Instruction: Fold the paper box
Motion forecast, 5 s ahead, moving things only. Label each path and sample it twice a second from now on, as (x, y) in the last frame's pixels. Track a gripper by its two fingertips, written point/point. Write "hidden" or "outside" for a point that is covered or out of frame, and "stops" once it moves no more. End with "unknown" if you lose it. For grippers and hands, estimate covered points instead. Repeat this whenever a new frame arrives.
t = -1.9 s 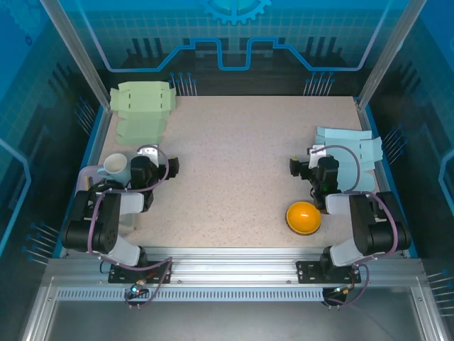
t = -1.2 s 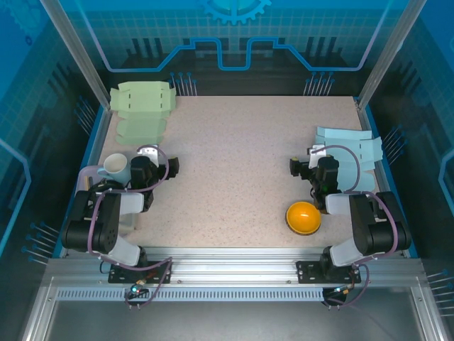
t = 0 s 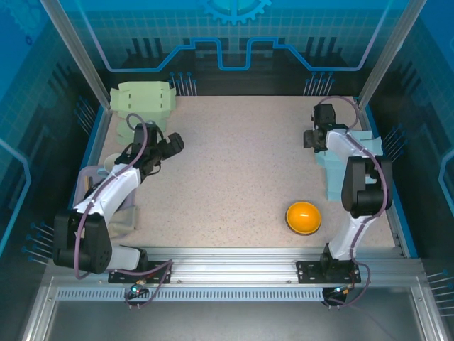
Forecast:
light blue paper box: (346, 162) (342, 156) (305, 148) (260, 155) (247, 170) (248, 170) (248, 170) (255, 169) (245, 151) (235, 164) (233, 166)
robot's left gripper: (155, 151)/(177, 141) (173, 152)/(194, 144) (165, 150)/(186, 138) (151, 158)/(169, 142) (191, 185)/(207, 172) (197, 191)/(212, 177) (203, 186)/(217, 173) (221, 168)/(222, 168) (221, 135)/(221, 135) (214, 141)/(215, 142) (213, 145)/(213, 146)
robot's right gripper: (310, 142)/(324, 142) (313, 147)/(313, 147) (278, 117)/(278, 117) (219, 160)/(229, 156) (243, 152)/(258, 147) (245, 168)/(259, 163) (247, 170)/(261, 165) (252, 168)/(266, 163) (248, 145)/(257, 131) (252, 139)/(254, 125) (254, 142)/(255, 132)

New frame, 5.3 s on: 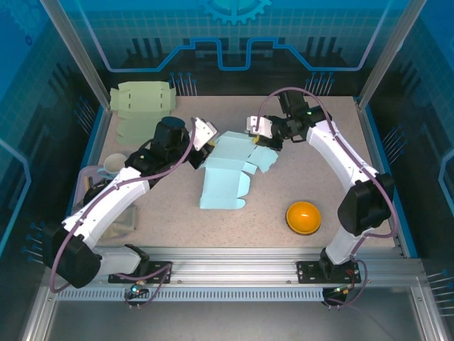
light blue paper box: (232, 167) (233, 166) (233, 167) (233, 169) (232, 168) (236, 170) (237, 172) (236, 173) (239, 175) (244, 178) (246, 178)
robot's left gripper: (213, 143)/(213, 144) (204, 134)/(210, 142) (209, 118)/(218, 130) (220, 129)/(228, 142) (221, 126)/(231, 137) (212, 147)/(224, 151) (215, 157)/(227, 159) (208, 160)/(221, 161) (221, 165)/(232, 166) (198, 150)/(211, 152) (184, 161)/(196, 161)
robot's right gripper: (254, 140)/(254, 140) (258, 142)/(258, 141) (258, 143)/(258, 142) (257, 145)/(257, 145) (257, 146)/(257, 145) (260, 148)/(260, 148) (261, 154)/(261, 154) (261, 155)/(261, 155) (261, 153)/(261, 153) (264, 155)/(264, 155) (259, 139)/(259, 139)

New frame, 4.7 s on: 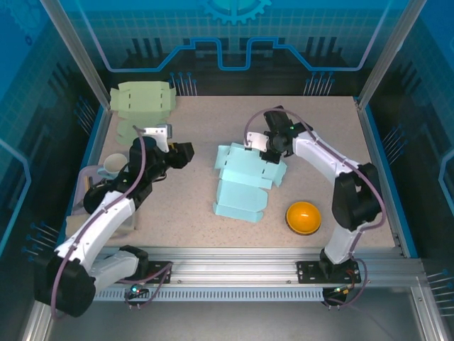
robot's left gripper: (178, 145)/(191, 145) (191, 164)/(202, 165) (201, 171)/(212, 173) (206, 172)/(215, 175) (216, 172)/(224, 177) (214, 178)/(222, 183) (215, 178)/(223, 182) (218, 177)/(225, 181) (219, 175)/(227, 180) (219, 174)/(227, 178) (219, 170)/(225, 173)
robot's right gripper: (263, 153)/(263, 153) (256, 143)/(256, 143) (252, 145)/(252, 145) (253, 149)/(253, 148) (250, 152)/(250, 152) (252, 152)/(252, 151) (251, 154)/(251, 153) stops

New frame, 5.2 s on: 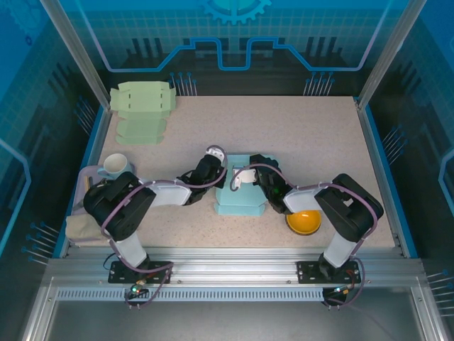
light blue paper box: (243, 183) (240, 182) (239, 181) (238, 181) (236, 181) (236, 181) (233, 183) (231, 180) stops
robot's left gripper: (219, 168)/(220, 168) (218, 163)/(219, 163) (219, 162)/(221, 162) (217, 161)/(221, 161) (209, 163)/(221, 165) (210, 163)/(223, 167) (215, 164)/(216, 165) (210, 163)/(211, 163) stops
robot's right gripper: (253, 156)/(253, 156) (253, 156)/(253, 156) (253, 156)/(253, 155) (252, 156)/(252, 155) (251, 156)/(251, 156) (250, 156)/(250, 156) (248, 165)/(251, 153) (252, 136)/(267, 130) (247, 150)/(260, 153) (240, 153)/(253, 158) (237, 152)/(247, 159)

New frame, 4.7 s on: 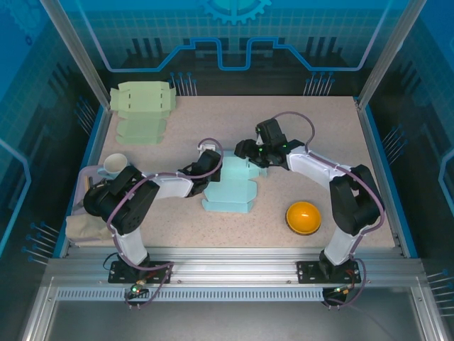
robot's right gripper: (237, 153)/(248, 158) (240, 154)/(251, 160) (251, 163)/(259, 164) (256, 166)/(266, 167) (248, 164)/(256, 165) (237, 170)/(245, 170) (244, 161)/(254, 159) (281, 146)/(288, 137) (276, 162)/(280, 153) (264, 166)/(267, 157) (254, 166)/(257, 157)

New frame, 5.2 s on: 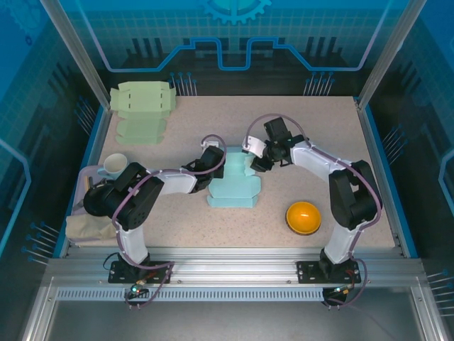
light blue paper box: (233, 176) (236, 171) (238, 172) (245, 168) (248, 166) (243, 169) (241, 169) (242, 168) (246, 166) (242, 172) (239, 178)
robot's right gripper: (253, 164)/(256, 155) (248, 157)/(254, 150) (248, 155)/(253, 151) (257, 149)/(262, 145) (260, 148)/(267, 145) (255, 157)/(265, 153) (254, 161)/(263, 157) (253, 156)/(260, 153) (260, 152)/(265, 150) (244, 153)/(257, 149) (249, 147)/(263, 144)

